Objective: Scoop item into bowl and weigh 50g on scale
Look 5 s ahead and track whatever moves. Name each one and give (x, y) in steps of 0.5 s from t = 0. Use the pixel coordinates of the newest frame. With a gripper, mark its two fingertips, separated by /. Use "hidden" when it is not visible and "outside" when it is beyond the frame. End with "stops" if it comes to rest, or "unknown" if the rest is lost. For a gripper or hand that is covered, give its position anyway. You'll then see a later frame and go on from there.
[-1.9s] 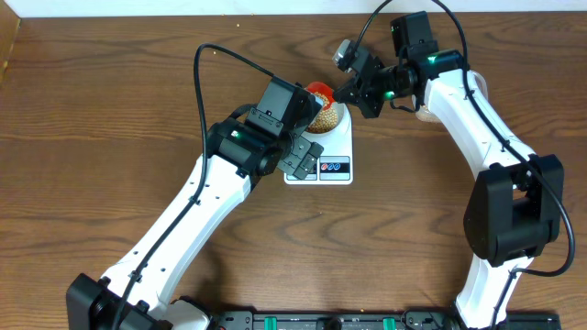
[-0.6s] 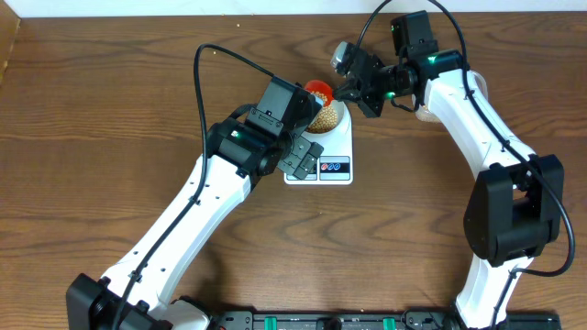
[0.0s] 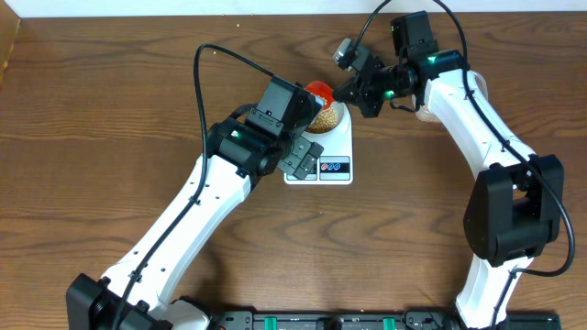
red measuring scoop: (326, 94) (326, 94) (326, 94) (326, 93) (326, 94) (327, 96) (327, 95) (325, 92) (328, 89) (347, 78) (404, 62)
robot's right gripper: (335, 95)/(335, 95) (335, 95)/(335, 95) (335, 95)/(335, 95) (335, 95)/(335, 95) (335, 95)/(335, 95) (336, 97)/(336, 97) (336, 96)/(336, 96) (335, 92)/(335, 92) (335, 92)/(335, 92) (357, 79)/(357, 79) (428, 63)/(428, 63)

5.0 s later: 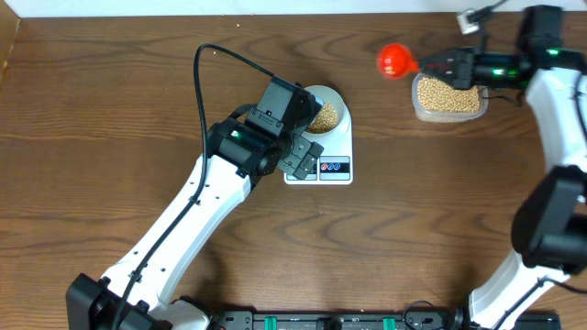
red measuring scoop: (404, 62) hidden hidden hidden (457, 100) (455, 105) stops
robot's right gripper: (422, 64)/(422, 64) (465, 69)/(465, 69) (455, 74)/(455, 74) (469, 75)/(469, 75) (462, 86)/(462, 87) (443, 105)/(467, 124) (451, 105)/(486, 120) (444, 141)/(494, 136) (455, 172)/(511, 166) (456, 160)/(517, 146) (441, 176)/(499, 165)

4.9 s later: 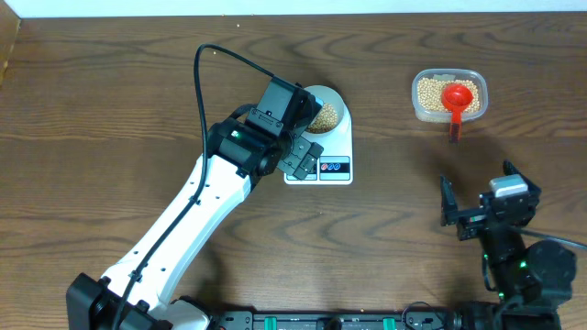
robot's left gripper: (268, 126)/(307, 153) (268, 126)/(307, 153) (268, 126)/(307, 153) (268, 126)/(307, 153) (268, 126)/(307, 153) (268, 126)/(307, 153) (252, 118)/(293, 142) (164, 96)/(219, 103) (145, 128)/(202, 132) (155, 171)/(207, 173) (156, 184)/(207, 183)
robot's right gripper: (442, 176)/(500, 163) (434, 185)/(488, 176) (430, 188)/(483, 179) stops

